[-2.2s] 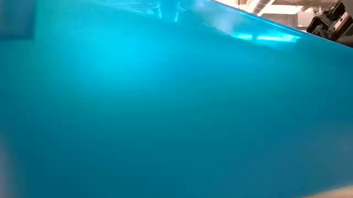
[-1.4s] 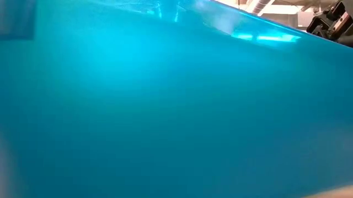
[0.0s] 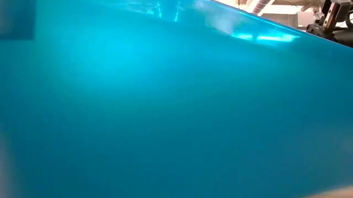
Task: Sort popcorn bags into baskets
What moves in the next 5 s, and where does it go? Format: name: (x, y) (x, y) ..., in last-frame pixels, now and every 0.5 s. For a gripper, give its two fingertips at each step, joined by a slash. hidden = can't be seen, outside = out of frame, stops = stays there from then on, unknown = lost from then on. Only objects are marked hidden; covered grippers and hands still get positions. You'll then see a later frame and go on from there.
translucent blue basket: (185, 96) (185, 96) (185, 96) (185, 96) (185, 96) (185, 96) (185, 96) (185, 96) (187, 97) (191, 98) (195, 99)

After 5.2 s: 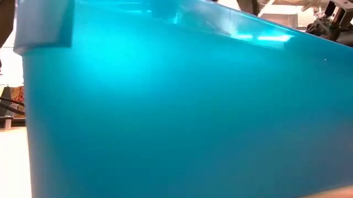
translucent blue basket: (196, 99) (196, 99) (196, 99) (196, 99) (196, 99) (196, 99) (196, 99) (196, 99) (196, 99) (192, 101) (187, 105)

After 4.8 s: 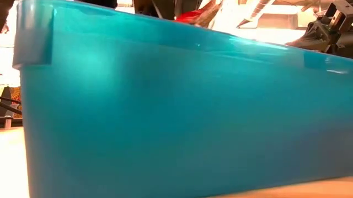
left gripper: (172, 44)/(183, 43) (168, 50)/(208, 47) (174, 47)/(220, 46) (181, 46)/(222, 46) (170, 43)/(192, 43) (147, 30)/(158, 31) (141, 42)/(157, 43) (148, 57)/(168, 58) (157, 74)/(182, 74) (163, 83)/(185, 83) (165, 61)/(182, 61)

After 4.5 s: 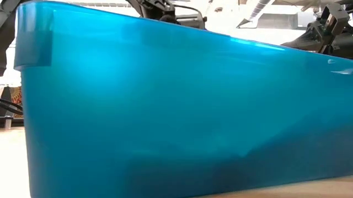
red popcorn bag: hidden hidden hidden (166, 19) (149, 11) (156, 13) hidden hidden hidden hidden hidden
left gripper: (163, 83)/(185, 83) (165, 61)/(182, 61) (167, 40)/(180, 40) (168, 23)/(178, 23) (174, 16)/(193, 19) (172, 20)/(197, 23) (168, 35)/(195, 37) (162, 55)/(188, 56) outside outside outside

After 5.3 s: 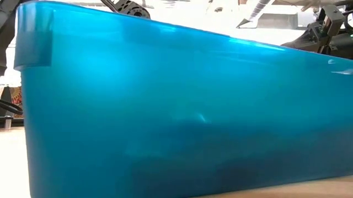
left gripper: outside (149, 71)/(174, 71) (154, 61)/(179, 61) (145, 68)/(170, 68) (152, 80)/(176, 80) outside outside outside (158, 63)/(182, 63) (160, 52)/(182, 52) outside

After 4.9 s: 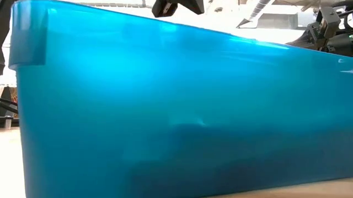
red popcorn bag: hidden hidden hidden hidden hidden hidden hidden hidden (259, 46) (302, 65) (312, 48)
left gripper: outside (152, 63)/(176, 63) (153, 67)/(178, 67) outside outside outside (185, 71)/(196, 71) (193, 58)/(202, 58) (231, 34)/(237, 33) (259, 52)/(267, 50) (265, 34)/(273, 30)

